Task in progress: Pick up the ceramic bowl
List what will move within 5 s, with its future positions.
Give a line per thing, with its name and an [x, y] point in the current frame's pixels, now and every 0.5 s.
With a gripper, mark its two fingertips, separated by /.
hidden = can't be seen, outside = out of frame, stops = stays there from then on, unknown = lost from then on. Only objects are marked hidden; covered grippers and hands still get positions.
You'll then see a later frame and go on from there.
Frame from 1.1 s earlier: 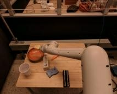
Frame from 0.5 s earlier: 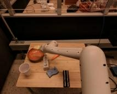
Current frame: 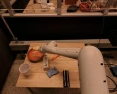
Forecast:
orange ceramic bowl: [36, 55] [35, 55] [35, 55] [35, 55] [35, 55] [32, 54] [30, 54] [29, 54] [28, 56] stops
robot's right gripper: [43, 53]/[34, 49] [43, 53]/[33, 49] [43, 54]/[33, 50] [43, 54]/[33, 50] [43, 54]/[34, 51] [40, 54]/[36, 53] [38, 54]/[36, 53] [37, 53]/[36, 52] [37, 51]/[36, 51] [36, 51]/[35, 51] [39, 52]/[31, 50]

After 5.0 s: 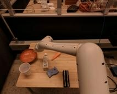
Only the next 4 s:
orange ceramic bowl: [28, 56] [28, 56] [28, 56] [28, 56] [28, 56] [28, 55] [28, 54] [28, 53] [28, 52]
robot's right gripper: [39, 52]/[31, 50] [42, 52]/[31, 49] [41, 53]/[30, 50] [39, 54]/[28, 52] [39, 55]/[29, 53] [37, 55]/[32, 54] [38, 55]/[33, 54] [38, 54]/[36, 53] [36, 51]/[36, 51]

